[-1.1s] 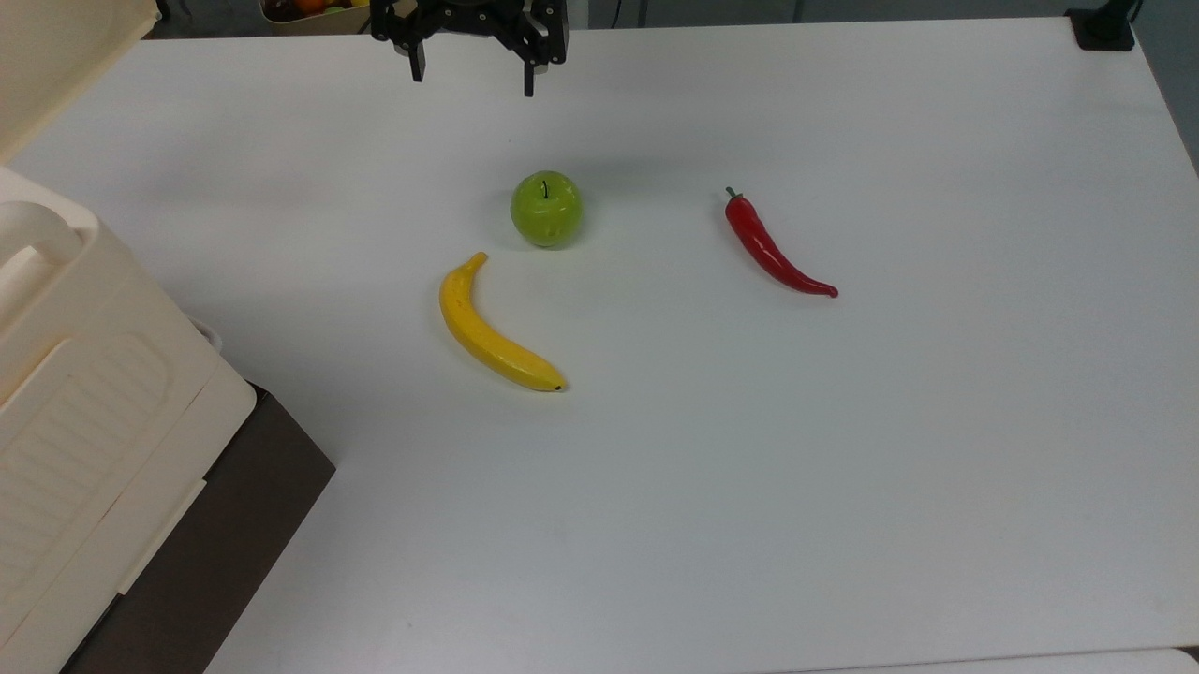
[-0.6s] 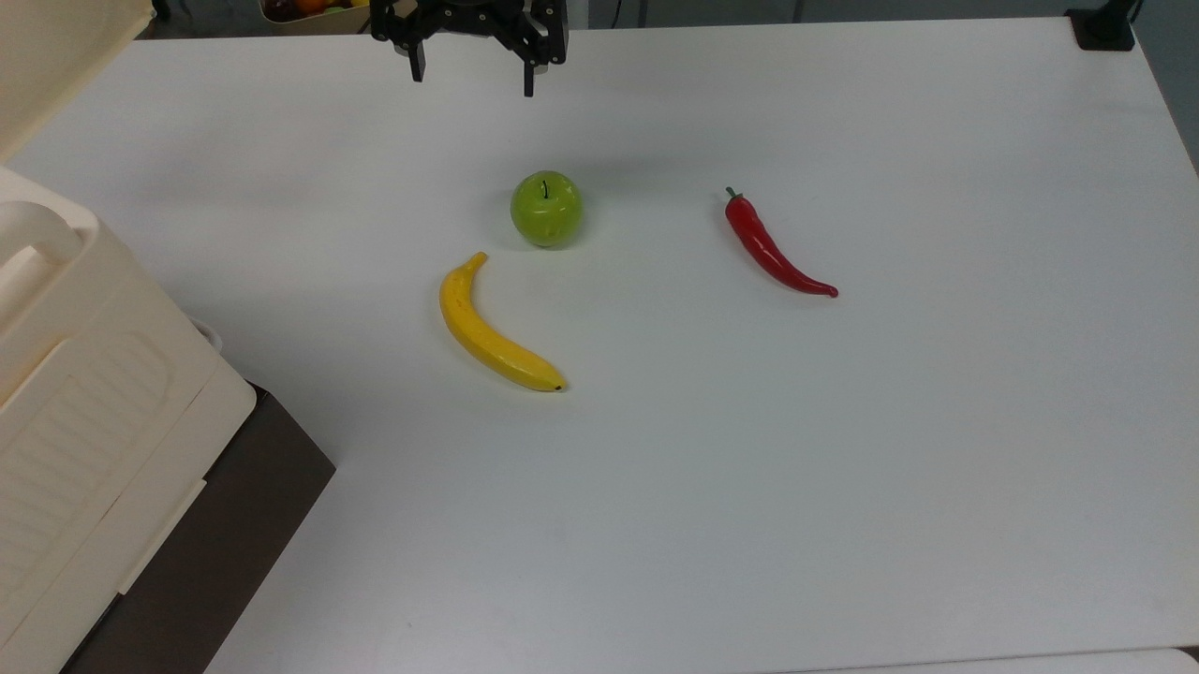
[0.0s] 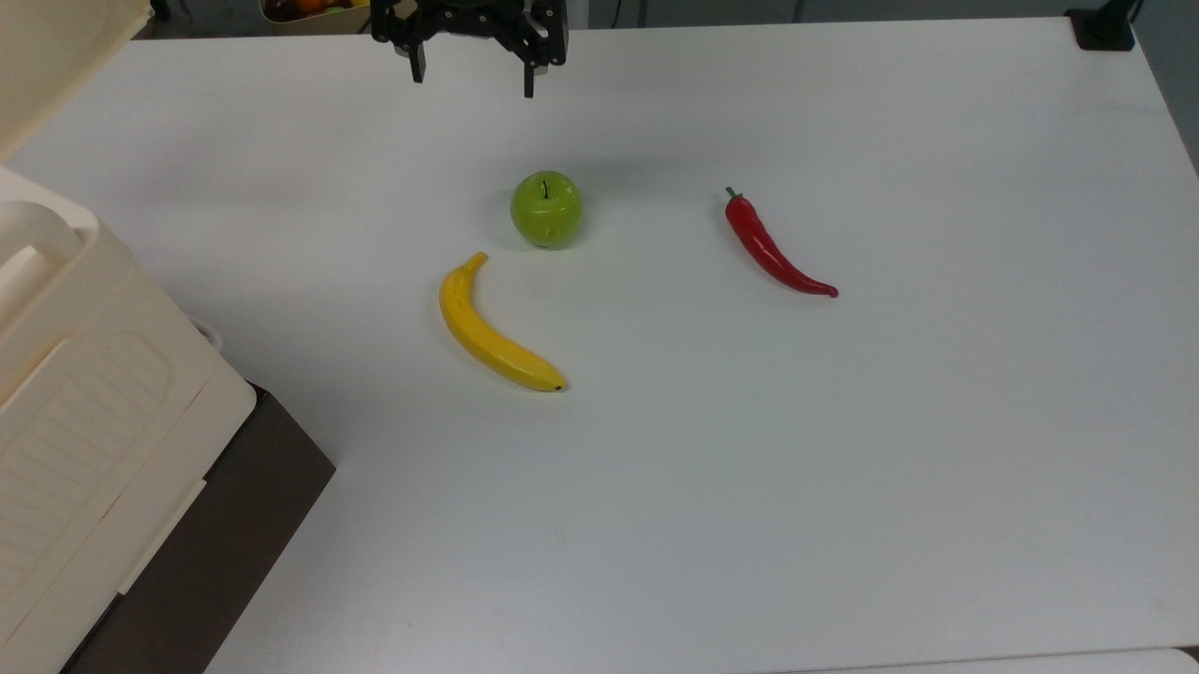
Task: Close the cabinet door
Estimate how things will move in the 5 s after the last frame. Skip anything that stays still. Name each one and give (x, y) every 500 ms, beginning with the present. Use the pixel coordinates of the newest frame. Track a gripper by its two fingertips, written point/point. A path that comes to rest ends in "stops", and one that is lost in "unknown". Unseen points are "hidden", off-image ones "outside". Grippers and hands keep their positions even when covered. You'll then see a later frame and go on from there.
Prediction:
cream plastic cabinet door: (47, 56) (47, 56) (47, 56) (45, 55) (45, 54) (45, 54) (44, 54) (43, 54) (59, 61) (90, 75) hidden
gripper: (427, 77)/(527, 91) (427, 80)/(526, 94) (440, 91)/(493, 99) (446, 92)/(447, 92) (316, 29)/(317, 29) outside outside outside outside outside outside

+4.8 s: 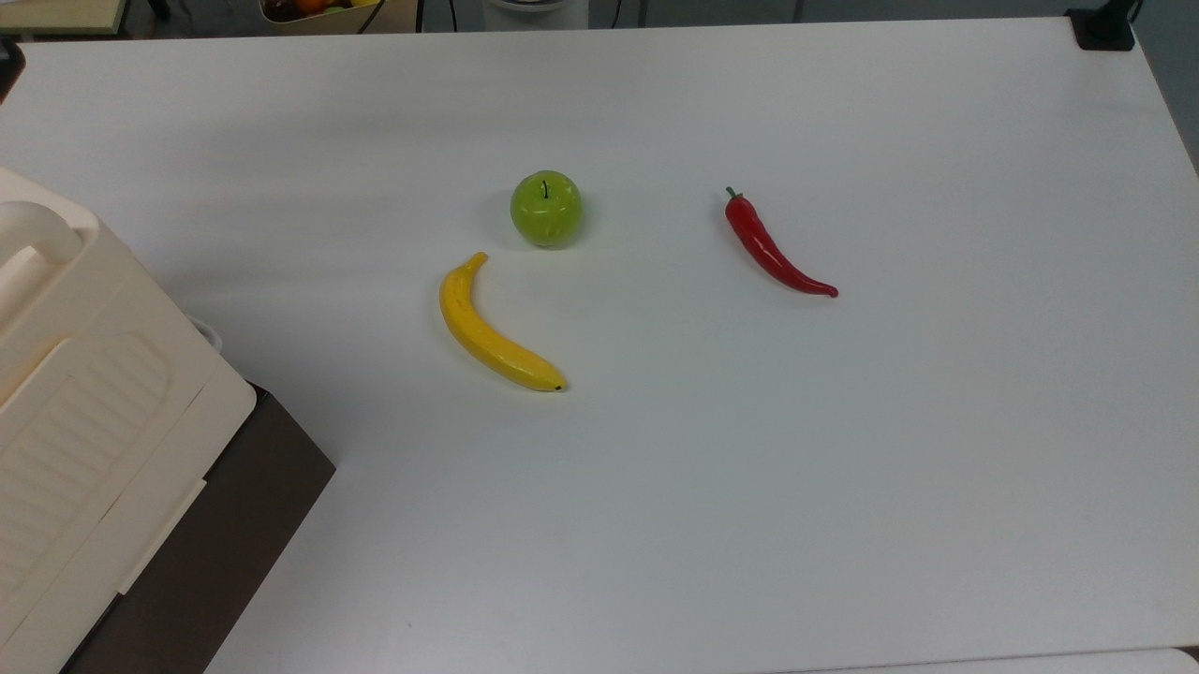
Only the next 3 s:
gripper: outside (23, 172)/(24, 172) (288, 157)/(289, 158) (450, 104)/(451, 104) (480, 60)/(483, 60) (435, 51)/(501, 53) (393, 38)/(499, 45)

